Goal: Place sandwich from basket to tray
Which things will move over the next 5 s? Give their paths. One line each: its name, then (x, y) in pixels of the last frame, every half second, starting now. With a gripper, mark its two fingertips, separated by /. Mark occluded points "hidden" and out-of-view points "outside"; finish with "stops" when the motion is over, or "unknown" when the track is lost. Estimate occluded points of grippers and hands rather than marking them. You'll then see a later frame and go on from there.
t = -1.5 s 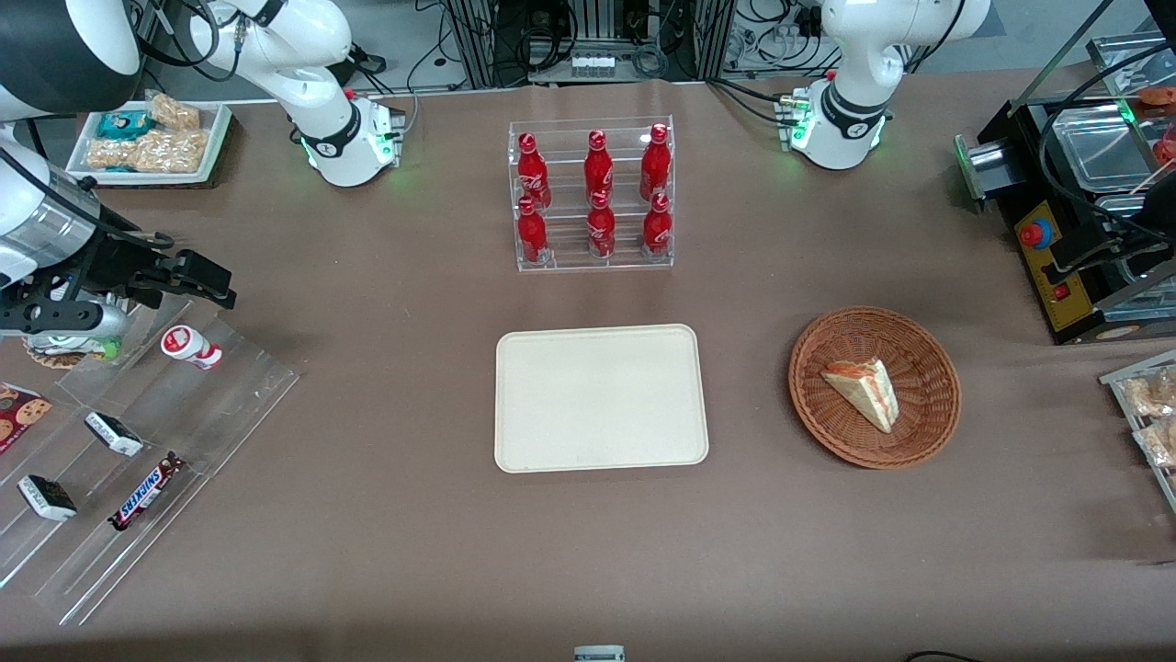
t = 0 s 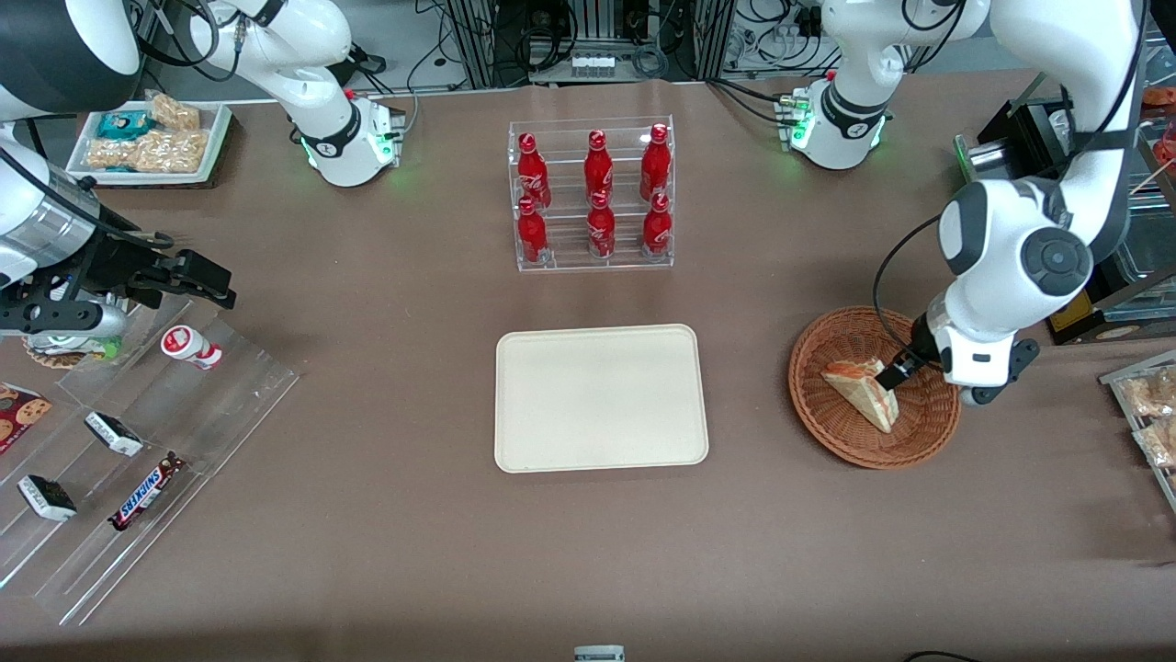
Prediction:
triangular sandwich: (865, 392) (864, 394) (862, 396) (858, 400) (805, 396) (713, 389) (646, 396) (617, 399) stops
gripper: (883, 380)/(919, 346) (865, 387)/(900, 354) (862, 389)/(883, 369) (867, 393)/(876, 384) (822, 385)/(835, 377) (684, 368)/(695, 365) (617, 377)/(624, 376) (608, 383)/(632, 381) (690, 410)/(749, 391) (897, 334)/(958, 308) (906, 292)/(966, 275)

